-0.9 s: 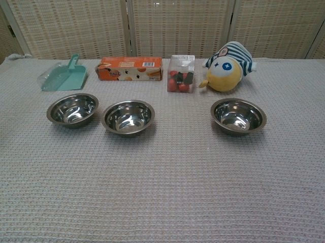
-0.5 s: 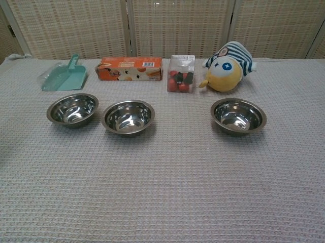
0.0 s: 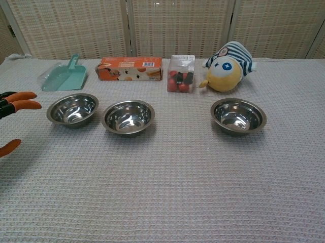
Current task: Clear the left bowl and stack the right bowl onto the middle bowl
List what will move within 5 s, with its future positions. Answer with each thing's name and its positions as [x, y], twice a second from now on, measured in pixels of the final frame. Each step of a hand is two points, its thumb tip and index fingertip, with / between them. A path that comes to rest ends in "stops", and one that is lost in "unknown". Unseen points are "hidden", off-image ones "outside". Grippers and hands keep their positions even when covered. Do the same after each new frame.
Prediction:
stainless steel bowl: [73, 110] [73, 110] [77, 107] [100, 85] [131, 113] [130, 116] stops
stainless steel bowl: [238, 117] [238, 117] [238, 117] [238, 117] [238, 117] [238, 117] [238, 117] [235, 113] [218, 92] [170, 86] [137, 99]
left robot hand: [20, 141]/[41, 107] [55, 132]/[70, 112] [68, 122]/[68, 117] [88, 103]/[89, 99] [110, 122]/[124, 104] [78, 125]/[98, 86] [0, 120]/[7, 73] outside outside outside outside
right robot hand: outside outside outside outside outside outside [296, 141]/[270, 87] [243, 136]/[232, 118] [220, 116]/[221, 108] [172, 109]/[177, 104] [141, 117]/[138, 108]

